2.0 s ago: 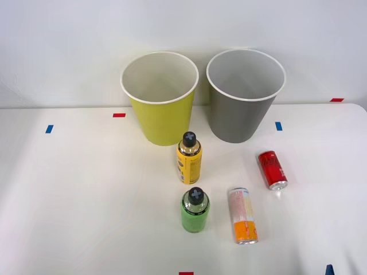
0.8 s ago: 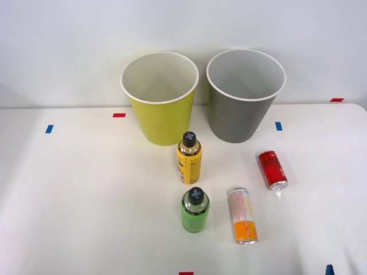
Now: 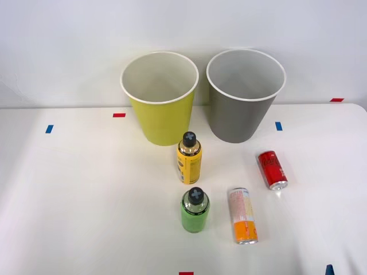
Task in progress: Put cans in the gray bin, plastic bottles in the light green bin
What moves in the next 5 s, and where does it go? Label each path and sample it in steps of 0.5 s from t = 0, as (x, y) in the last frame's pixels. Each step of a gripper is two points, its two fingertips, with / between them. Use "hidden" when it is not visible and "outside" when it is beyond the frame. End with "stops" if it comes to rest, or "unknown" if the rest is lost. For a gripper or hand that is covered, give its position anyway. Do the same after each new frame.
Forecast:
robot's right gripper: (332, 269)/outside (332, 269)/outside (332, 269)/outside (310, 267)/(355, 266) (305, 252)/(345, 243) (281, 250)/(316, 243) (282, 249)/(318, 240) (259, 229)/(294, 224) (248, 218)/(281, 213) (238, 211)/(269, 208) (233, 204)/(263, 203)

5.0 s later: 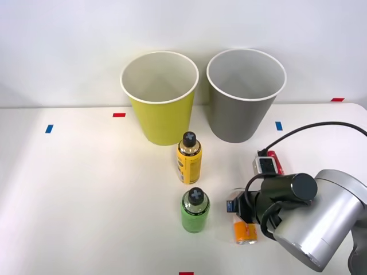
pink and orange can: (243, 216) (243, 216) (243, 216) (243, 216) (243, 216) (243, 216) (244, 217) (252, 211) (260, 205) (275, 175) (290, 136)
robot's right gripper: (233, 204)/(263, 203) (231, 207)/(262, 207) (227, 204)/(257, 205) (228, 205)/(258, 206) (226, 205)/(255, 207) (224, 203)/(252, 205) (236, 203)/(247, 204) (241, 202)/(242, 202) (249, 186)/(250, 186) (265, 163)/(266, 163) (288, 117)/(289, 117)

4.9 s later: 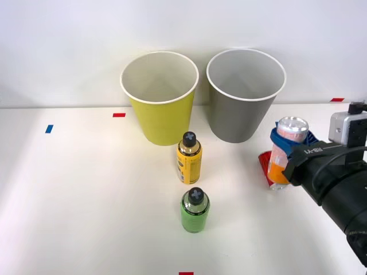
pink and orange can: (287, 151) (298, 96) (304, 46) (276, 34) (259, 33) hidden hidden hidden hidden hidden hidden
robot's right gripper: (282, 128)/(283, 128) (294, 75)/(296, 75) (309, 18)/(310, 18) (276, 5)/(277, 5) (259, 14)/(260, 14) (243, 19)/(269, 21) (238, 16)/(277, 18) (255, 30)/(294, 30) (279, 66)/(319, 65) (298, 118)/(338, 117) (309, 154)/(348, 160)

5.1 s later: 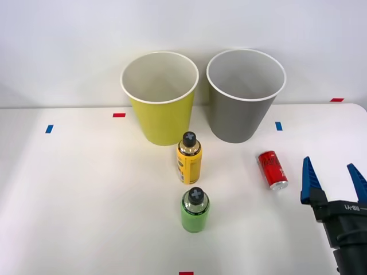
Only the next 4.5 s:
robot's right gripper: (309, 161)/(349, 167) (311, 179)/(352, 186) (305, 194)/(348, 199) (297, 216)/(346, 213) (301, 228)/(353, 228) (299, 243)/(350, 241) (297, 249)/(347, 242) stops

